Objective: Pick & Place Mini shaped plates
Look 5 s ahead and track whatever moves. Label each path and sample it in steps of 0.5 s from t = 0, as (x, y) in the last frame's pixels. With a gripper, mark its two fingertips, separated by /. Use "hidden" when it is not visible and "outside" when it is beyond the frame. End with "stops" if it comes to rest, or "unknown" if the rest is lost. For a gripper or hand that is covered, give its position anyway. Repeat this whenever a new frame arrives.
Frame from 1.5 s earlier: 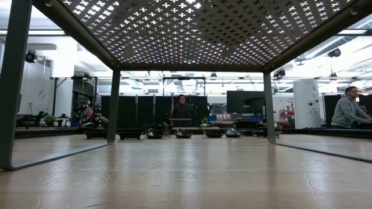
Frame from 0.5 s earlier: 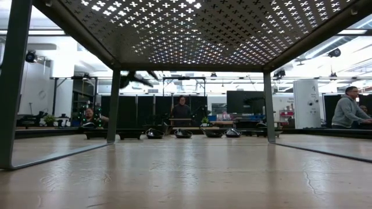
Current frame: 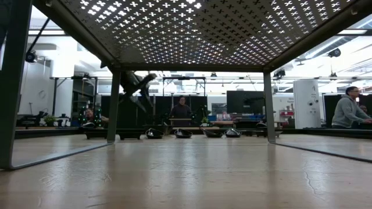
black oval mini dish: (158, 130) (158, 130) (158, 130) (158, 116) (159, 97) (159, 87) hidden hidden hidden hidden hidden
left gripper: (146, 113)/(153, 107) (145, 121)/(151, 116) (143, 129)/(150, 124) (145, 116)/(150, 112) (147, 98)/(150, 95) (149, 88)/(151, 85) outside outside outside outside outside

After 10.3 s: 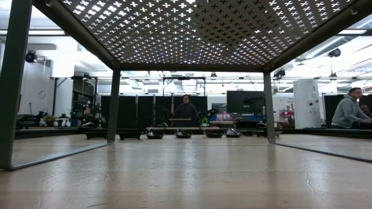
left gripper: outside outside outside outside outside outside (107, 87)/(115, 84) (108, 90)/(116, 87) (109, 90)/(116, 87) (115, 86)/(122, 83) outside
right gripper: outside outside outside outside (251, 75)/(246, 72) (256, 78)/(251, 75) (260, 81)/(255, 79) (264, 86)/(258, 84) (267, 90)/(261, 88) (270, 95)/(263, 93) (274, 109)/(266, 107)

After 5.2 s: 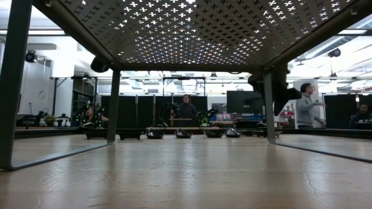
black rectangular mini plate: (267, 133) (267, 133) (268, 133) (265, 124) (257, 102) hidden hidden hidden hidden hidden hidden
right gripper: (276, 117)/(266, 115) (276, 128)/(267, 125) (277, 134)/(270, 131) (273, 125)/(270, 123) (267, 104)/(263, 102) outside outside outside outside outside outside

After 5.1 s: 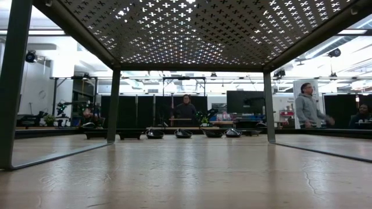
black footed mini plate: (250, 132) (250, 132) (250, 132) (250, 132) (250, 132) (250, 121) (246, 87) hidden hidden hidden hidden
right gripper: outside (247, 98)/(242, 93) (252, 114)/(246, 110) (254, 131)/(249, 127) (253, 135)/(250, 132) (254, 124)/(251, 121) (250, 90)/(247, 87) outside outside outside outside

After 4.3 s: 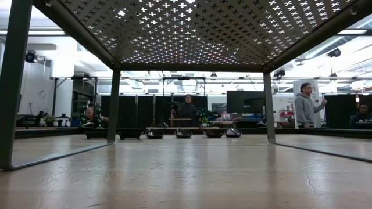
black rectangular mini plate: (99, 134) (99, 134) (99, 134) (99, 134) (99, 134) (99, 134) (99, 134) (99, 133) (98, 133) (105, 120) (121, 90)
left gripper: outside outside outside outside outside outside (90, 119)/(102, 115) (83, 129)/(93, 126) (83, 135)/(90, 131) (90, 125)/(94, 122) (107, 92)/(110, 89)

